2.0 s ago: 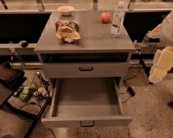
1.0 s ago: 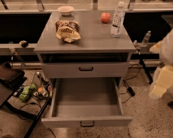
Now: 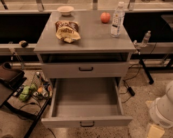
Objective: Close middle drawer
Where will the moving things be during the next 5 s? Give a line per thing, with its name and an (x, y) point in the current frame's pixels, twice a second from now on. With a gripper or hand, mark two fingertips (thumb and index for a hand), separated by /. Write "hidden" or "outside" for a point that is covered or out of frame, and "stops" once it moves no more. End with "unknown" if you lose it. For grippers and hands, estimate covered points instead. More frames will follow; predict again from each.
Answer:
grey drawer with black handle: (87, 102) (87, 102) (87, 102) (87, 102) (87, 102) (87, 101) (87, 99) (87, 97) (86, 95) (86, 93) (86, 91)
robot gripper: (146, 103)/(149, 137) (140, 110)/(143, 137) (139, 113)/(141, 137) (128, 123)/(130, 137) (116, 128)/(117, 135) (108, 129)/(108, 130) (104, 122)/(104, 123) (100, 114)/(101, 116) (98, 111)/(98, 112) (97, 109)/(98, 110) (96, 106)/(96, 108)

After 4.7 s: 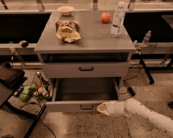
grey drawer with black handle: (86, 92) (86, 91) (86, 89) (86, 87) (86, 85) (86, 83) stops
robot gripper: (97, 108)/(97, 110) (96, 105)/(96, 106) (95, 102)/(95, 103) (94, 99)/(94, 100) (93, 95)/(94, 97) (93, 93)/(94, 95) (93, 94)/(94, 95) (94, 93)/(93, 97) (94, 93)/(94, 98) (94, 95)/(94, 97) (96, 96)/(97, 98)

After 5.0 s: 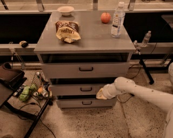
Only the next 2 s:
robot gripper: (96, 96)/(97, 98) (100, 106)/(101, 108) (108, 111)/(109, 113) (115, 112)/(117, 114) (116, 108)/(117, 111)
human hand: outside (171, 54)/(169, 51) (172, 62)/(168, 59) (172, 70)/(168, 67) outside

